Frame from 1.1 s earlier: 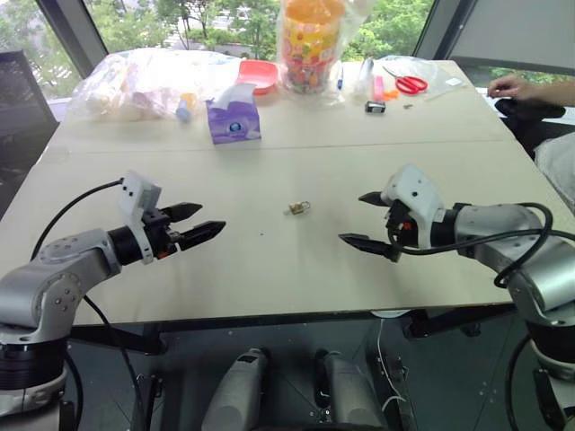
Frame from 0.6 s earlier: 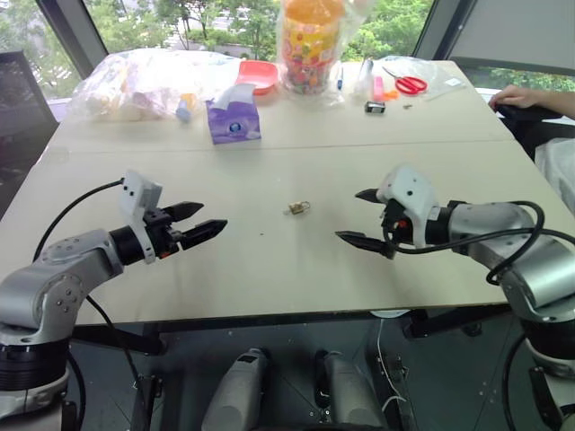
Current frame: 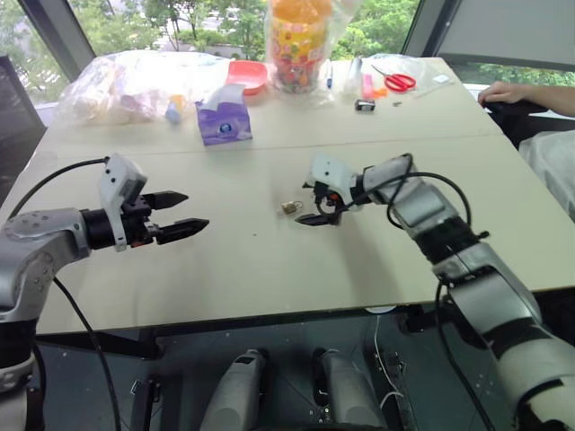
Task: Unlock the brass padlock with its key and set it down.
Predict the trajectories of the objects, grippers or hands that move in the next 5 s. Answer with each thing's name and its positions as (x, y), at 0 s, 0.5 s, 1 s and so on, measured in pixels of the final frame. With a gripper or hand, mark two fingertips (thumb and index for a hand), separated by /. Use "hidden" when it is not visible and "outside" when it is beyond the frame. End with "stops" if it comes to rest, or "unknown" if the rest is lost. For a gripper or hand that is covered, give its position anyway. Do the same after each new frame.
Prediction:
brass padlock: (291, 207) (287, 207) (281, 191) (283, 117) (284, 121) (283, 126) stops
small silver key: (280, 212) (275, 212) (270, 196) (268, 124) (269, 128) (267, 132) (267, 135) (269, 137) (268, 136) hidden hidden
left gripper: (189, 197)/(209, 222) (198, 213)/(221, 236) (197, 189)/(220, 205) (247, 143)/(254, 146) (256, 138)/(261, 141) (265, 134)/(268, 136) (268, 133)/(271, 137) (268, 136)/(273, 145) (264, 130)/(270, 136) (278, 125)/(282, 129) (277, 126)/(281, 131)
right gripper: (302, 186)/(295, 220) (287, 193)/(279, 222) (279, 185)/(277, 198) (280, 106)/(273, 128) (281, 110)/(274, 133) (280, 115)/(273, 137) (280, 118)/(273, 140) (281, 120)/(274, 142) (279, 118)/(272, 140) (279, 115)/(272, 138) (290, 100)/(273, 136)
human hand: (485, 100)/(479, 102) (476, 101)/(470, 102) (471, 100)/(464, 101) (475, 101)/(469, 103) stops

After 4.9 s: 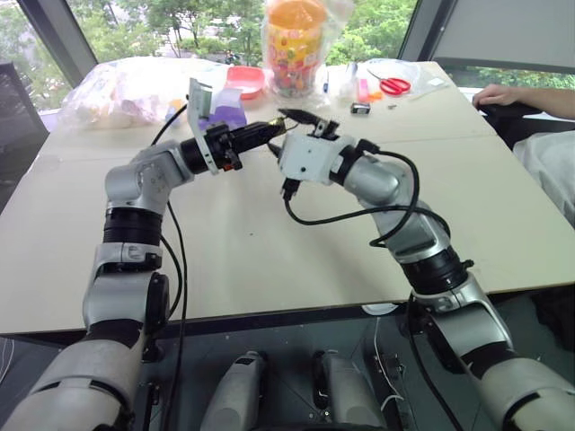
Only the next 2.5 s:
brass padlock: (283, 125) (279, 136) (285, 138) (284, 157) (291, 181) (323, 208)
left gripper: (278, 124)/(282, 128) (273, 136)/(277, 141) (279, 136)/(283, 143) (277, 150)/(280, 158) (287, 176)/(290, 181) (319, 205)/(322, 208)
right gripper: (278, 110)/(268, 143) (340, 63)/(295, 111) (332, 68)/(289, 116) (326, 100)/(290, 140) (380, 130)/(344, 163) (353, 192)/(323, 222)

